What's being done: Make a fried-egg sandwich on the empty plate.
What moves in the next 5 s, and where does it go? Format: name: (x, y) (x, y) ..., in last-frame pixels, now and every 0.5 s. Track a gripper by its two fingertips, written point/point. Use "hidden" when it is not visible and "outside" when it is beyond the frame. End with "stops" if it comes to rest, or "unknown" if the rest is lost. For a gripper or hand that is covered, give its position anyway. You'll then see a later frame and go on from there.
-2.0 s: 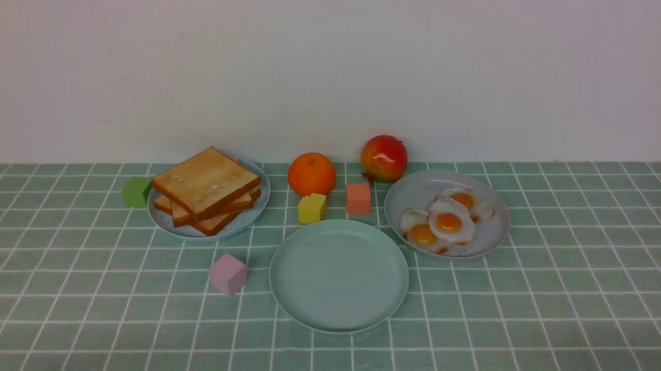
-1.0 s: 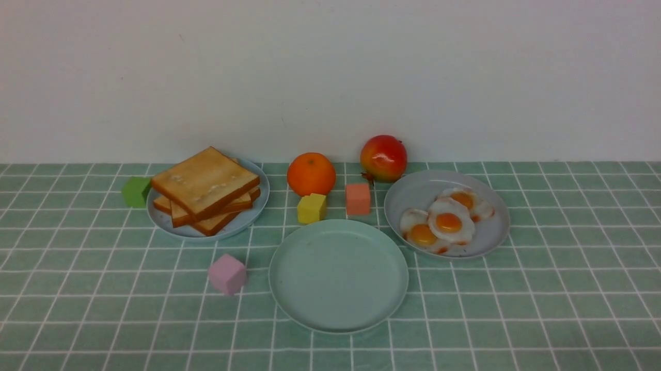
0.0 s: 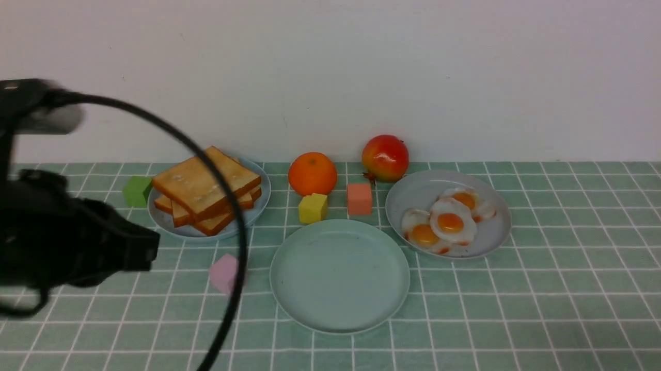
toast slice: (206, 180) (206, 180) (206, 180) (206, 180) (201, 180) (213, 174) (330, 242) (346, 272) (339, 278) stops
robot's left gripper: (149, 246)/(150, 246) (199, 199)/(200, 199) (201, 186)/(209, 190) (186, 187)/(218, 208) (192, 195)/(214, 211) (189, 152)/(196, 156) (322, 253)/(328, 261) (338, 283)/(344, 295) (325, 254)/(346, 288) (288, 165)/(288, 165) (165, 257)/(165, 257)
robot's right gripper: outside outside outside outside outside outside outside outside outside (522, 237)/(529, 236) (460, 215)/(477, 217)

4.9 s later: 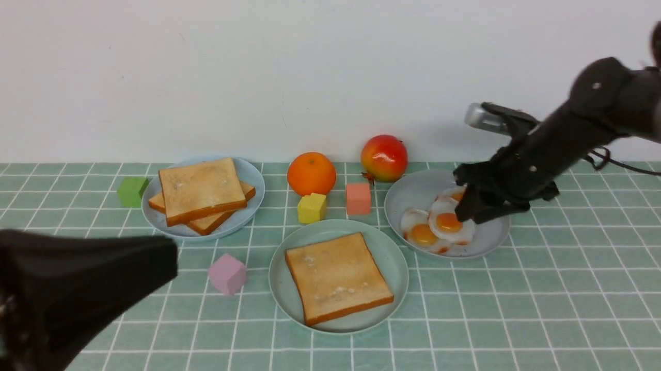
fried egg: (450, 222) (450, 222) (450, 222) (449, 220) (441, 218) (439, 217) (439, 217) (439, 217) (439, 215) (439, 212) (443, 202)
robot's left gripper: (170, 254)/(170, 254) (163, 245)/(163, 245) (167, 247)/(167, 247) (171, 254)/(171, 254) (172, 255)/(172, 255) (172, 256)/(173, 256) (168, 264)/(169, 264) (156, 251)/(157, 253) (150, 241)/(152, 242) stops
robot's right gripper: (458, 215)/(474, 217) (471, 223)/(491, 228) (454, 221)/(477, 232) (452, 221)/(475, 232) (456, 223)/(465, 227) (462, 210)/(463, 210) (458, 233)/(477, 222) (445, 245)/(456, 222) (450, 242)/(457, 217) (452, 236)/(455, 224) (465, 213)/(467, 208)

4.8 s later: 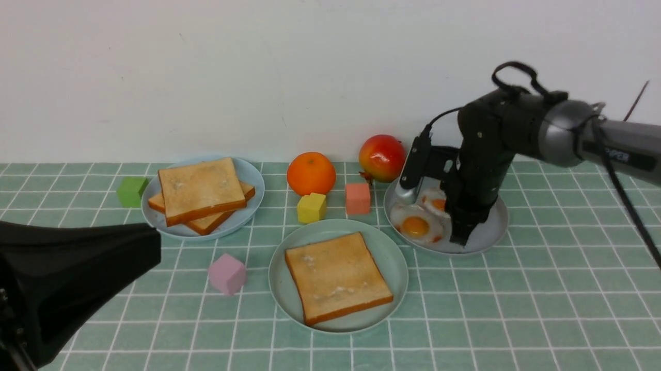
fried egg: (443, 204) (443, 197) (440, 180) (381, 203) (347, 229) (348, 245) (345, 261) (341, 276) stops
robot's left gripper: (150, 240)/(153, 243) (135, 258)/(139, 262) (116, 254)/(120, 258) (52, 220)/(57, 222) (68, 213)/(74, 215) (90, 208)/(96, 210) (93, 210)/(98, 212) (93, 211)/(99, 213) (210, 258)/(210, 258) (230, 238)/(231, 238) (176, 198)/(184, 204)
robot's right gripper: (460, 224)/(462, 217) (465, 207)/(466, 202) (464, 189)/(466, 184) (409, 204)/(412, 198) (364, 247)/(366, 240) (368, 254)/(370, 248) (366, 273)/(368, 265) (348, 301)/(362, 270) (514, 180)/(515, 179) outside outside

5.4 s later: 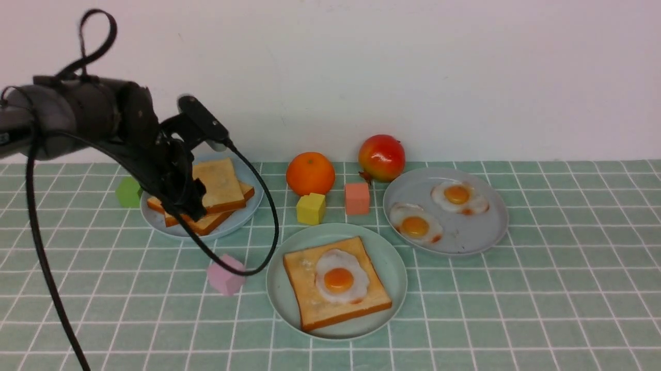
toast slice: (202, 192) (203, 192) (208, 180) (311, 242) (340, 266) (344, 277) (345, 282) stops
robot's left gripper: (179, 188)/(196, 208) (192, 203)/(202, 221) (200, 202)/(203, 208) (297, 235)/(300, 241) (344, 291)/(347, 298) (342, 304)/(345, 310) (338, 288)/(351, 322) (294, 179)/(295, 179) (137, 351)/(137, 351) outside outside

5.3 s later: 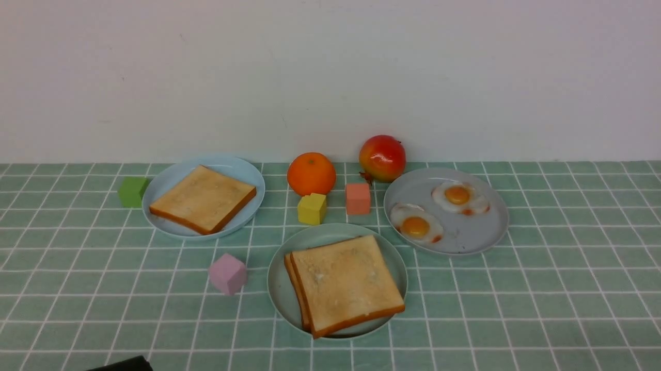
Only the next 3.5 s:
robot's left gripper: outside outside outside (119, 353)/(119, 353) outside stops

